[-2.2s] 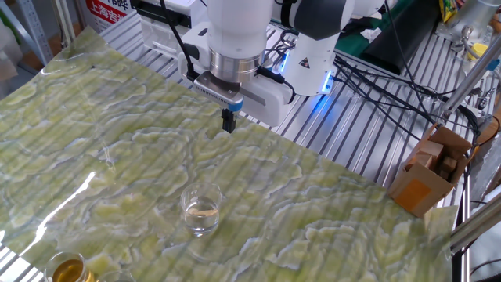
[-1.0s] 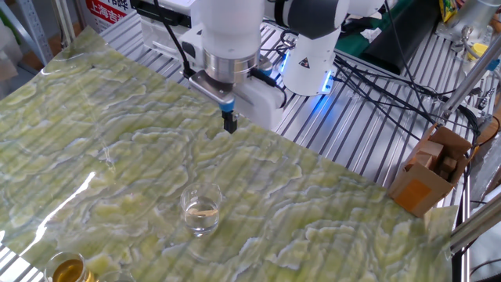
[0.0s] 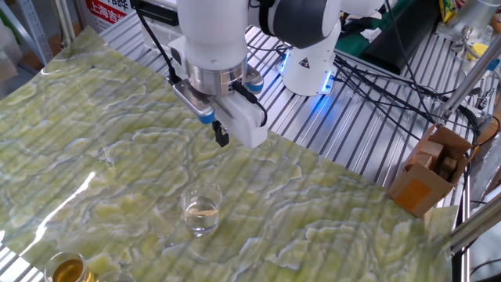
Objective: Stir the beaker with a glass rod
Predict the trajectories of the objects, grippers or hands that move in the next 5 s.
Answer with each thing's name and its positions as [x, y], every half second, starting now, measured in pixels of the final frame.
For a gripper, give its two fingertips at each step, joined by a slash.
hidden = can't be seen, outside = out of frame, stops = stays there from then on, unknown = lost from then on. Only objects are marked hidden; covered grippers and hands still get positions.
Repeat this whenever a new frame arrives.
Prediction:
gripper: [222, 143]/[222, 143] [221, 146]/[221, 146] [222, 146]/[222, 146] [221, 146]/[221, 146] [222, 149]/[222, 149] [221, 165]/[221, 165] [221, 185]/[221, 185] [219, 201]/[219, 201] [214, 211]/[214, 211] [213, 214]/[213, 214] [211, 218]/[211, 218]

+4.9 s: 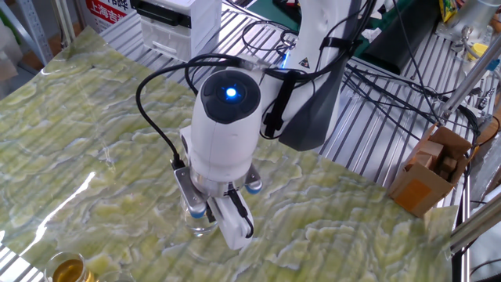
gripper: [211, 218]/[211, 218] [211, 217]/[211, 217] [211, 217]/[211, 217] [211, 217]/[211, 217] [203, 200]/[221, 235] stops

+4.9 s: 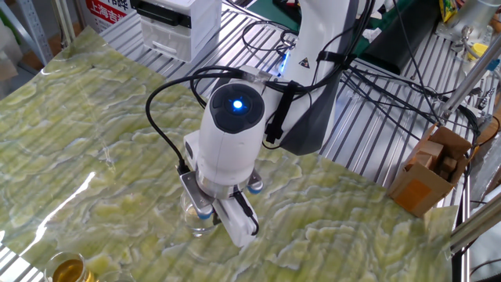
wooden stirring stick: [203, 214] [203, 215] [202, 215] [200, 213] [199, 210] [200, 207] [201, 204] [206, 209] [211, 213] [204, 214] [189, 204]
gripper: [205, 201]/[223, 235] [205, 201]/[223, 235] [213, 217]/[214, 218] [206, 209]/[206, 210] [198, 202]/[198, 203] [198, 197]/[198, 198] [205, 190]/[205, 191] [214, 195]/[214, 196] [210, 199]/[211, 200] [200, 198]/[201, 199] [186, 187]/[186, 188]

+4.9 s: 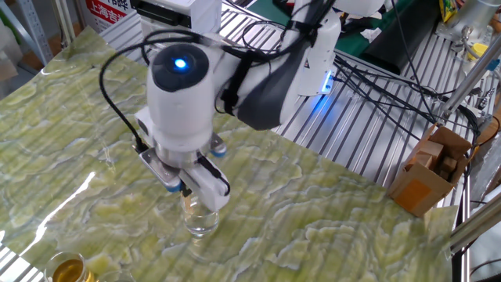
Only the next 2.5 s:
wooden stirring stick: [188, 206] [196, 194] [200, 193] [202, 203] [201, 209] [192, 201]
gripper: [184, 191]/[185, 192] [194, 178]/[195, 179] [201, 177]/[202, 178] [217, 187]/[218, 187] [199, 196]/[200, 196] [193, 185]/[194, 186]

